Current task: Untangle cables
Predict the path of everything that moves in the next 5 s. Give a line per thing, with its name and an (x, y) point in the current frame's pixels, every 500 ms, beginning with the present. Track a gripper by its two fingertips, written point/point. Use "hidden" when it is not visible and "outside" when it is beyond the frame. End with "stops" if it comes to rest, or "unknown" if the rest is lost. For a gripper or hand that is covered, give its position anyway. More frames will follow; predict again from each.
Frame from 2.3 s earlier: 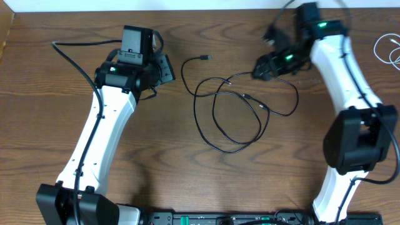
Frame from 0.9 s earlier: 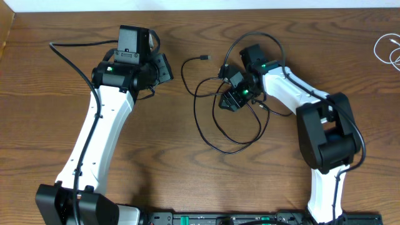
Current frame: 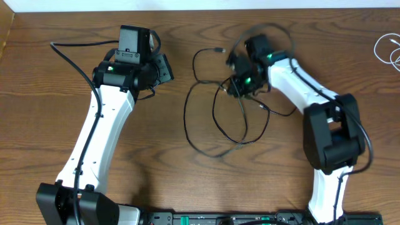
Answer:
long black cable: (214, 105) (241, 34) (319, 41) (329, 60) (338, 77) (341, 80) (342, 82) (342, 83) (341, 85) (344, 92) (370, 100)
short black cable: (256, 106) (256, 106) (256, 106) (258, 107) (261, 108) (266, 108) (270, 108) (274, 108) (257, 106) (239, 104) (228, 106)
robot's left gripper: (155, 73)/(170, 68) (156, 73)/(171, 68) (156, 73)/(171, 68) (181, 81)/(197, 79) (208, 95)/(223, 96) (218, 109)/(232, 111) (226, 113)/(233, 114) (230, 109)/(235, 110) (216, 107)/(217, 107) (181, 107)/(182, 107) (179, 106)/(180, 106)
robot's right gripper: (229, 89)/(229, 89) outside outside outside outside outside outside outside outside outside outside

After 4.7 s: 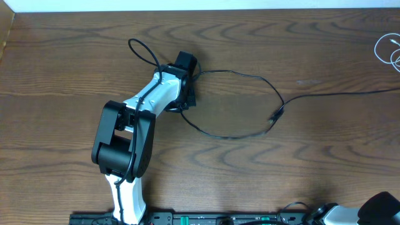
long black cable: (345, 96) (387, 103) (385, 95) (371, 85) stops
short black cable: (233, 104) (225, 107) (223, 108) (223, 108) (223, 108) (230, 103) (228, 105) stops
robot's left gripper: (179, 106)/(180, 106) (179, 106)/(180, 106) (179, 106)/(180, 106) (179, 106)/(180, 106) (179, 105)/(180, 105) (196, 79)/(197, 79) (211, 68)/(212, 68) (148, 73)/(149, 73) (126, 80)/(127, 79) stops
robot's right gripper: outside outside outside outside outside outside (325, 24)/(345, 28) (240, 53)/(256, 52) (198, 83)/(212, 81) (181, 99)/(196, 98) (183, 105)/(197, 102)

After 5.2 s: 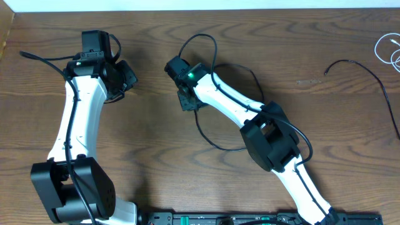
short black cable: (229, 106) (236, 102) (259, 55) (319, 31) (369, 38) (367, 55) stops
robot's left gripper: (126, 83)/(127, 82) (125, 84)/(128, 82) (125, 84)/(128, 82) (125, 84)/(128, 82) (125, 83)/(128, 81) (125, 83)/(128, 80) (120, 89)/(145, 74) stops
robot's right gripper: (193, 104)/(199, 102) (204, 97)/(204, 97) (265, 10)/(265, 10) outside outside outside (344, 34)/(363, 44) (334, 33)/(366, 38) (341, 35)/(377, 37) (325, 46)/(364, 46) (279, 40)/(322, 25)

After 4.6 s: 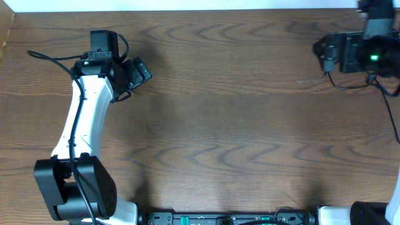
robot's left gripper: (120, 89)/(145, 74) (120, 89)/(145, 74) (120, 90)/(145, 74) (120, 90)/(145, 74) (120, 90)/(145, 74) (120, 90)/(145, 74) (120, 94)/(145, 79) (119, 98)/(145, 83) (114, 100)/(142, 86) (111, 113)/(139, 103) (112, 125)/(141, 119)
robot's right gripper: (312, 47)/(353, 43) (277, 46)/(319, 30) (285, 89)/(325, 76) (291, 121)/(330, 114) (286, 130)/(321, 122) stops

